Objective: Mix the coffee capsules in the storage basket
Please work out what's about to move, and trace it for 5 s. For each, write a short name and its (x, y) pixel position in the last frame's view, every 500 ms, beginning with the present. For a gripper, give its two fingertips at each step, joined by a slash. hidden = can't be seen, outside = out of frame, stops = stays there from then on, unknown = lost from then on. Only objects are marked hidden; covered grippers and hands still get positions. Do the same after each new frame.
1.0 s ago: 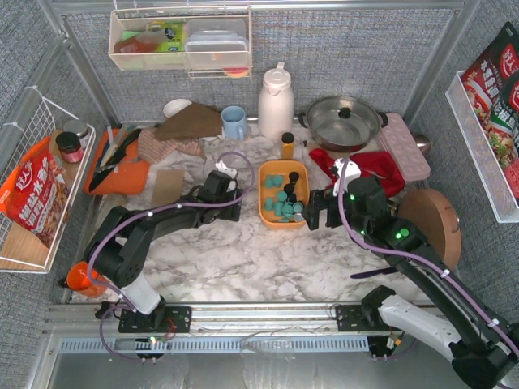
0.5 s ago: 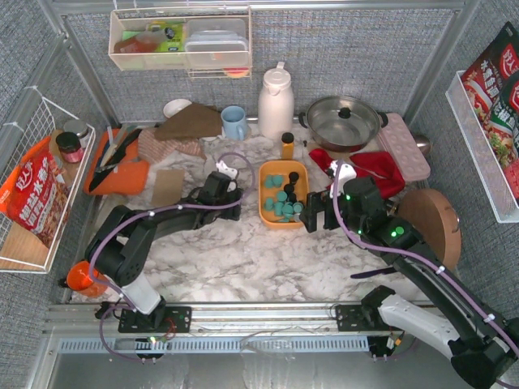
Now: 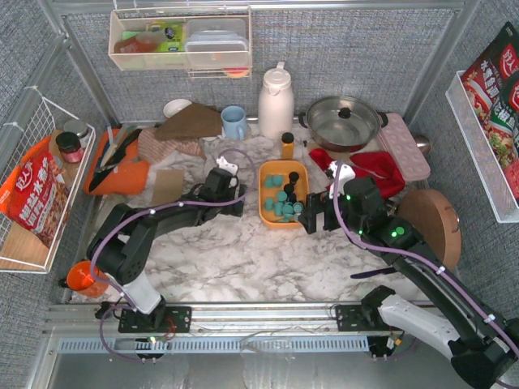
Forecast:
teal coffee capsule: hidden hidden hidden hidden (259, 169) (276, 171) hidden (272, 193) stops
robot's left gripper: (220, 202)/(243, 207) (222, 203)/(244, 207) (225, 206)/(241, 210) (226, 204)/(238, 207) (239, 177)/(251, 180) (271, 168)/(281, 173) (268, 176)/(286, 185) (243, 176)/(267, 186) (190, 183)/(218, 189) (140, 203)/(169, 197) (134, 203)/(162, 195)
robot's right gripper: (299, 218)/(324, 208) (297, 220)/(322, 210) (296, 221)/(320, 211) (296, 221)/(320, 211) (298, 221)/(322, 212) (304, 220)/(329, 211) (309, 222)/(335, 213) (318, 215)/(346, 209) (334, 200)/(362, 199) (338, 197)/(365, 197) (338, 201)/(364, 200)

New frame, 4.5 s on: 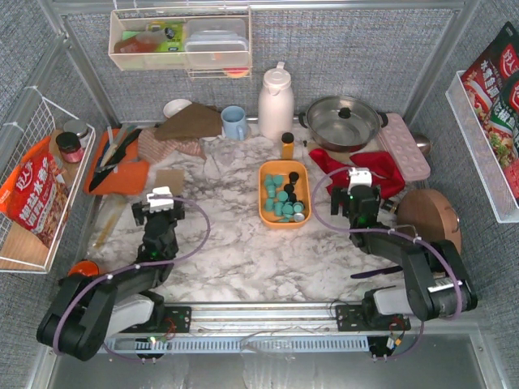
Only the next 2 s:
robot's left gripper: (142, 202)/(171, 196) (135, 202)/(163, 194) (129, 207)/(156, 199) (123, 201)/(148, 189) (123, 202)/(148, 190)

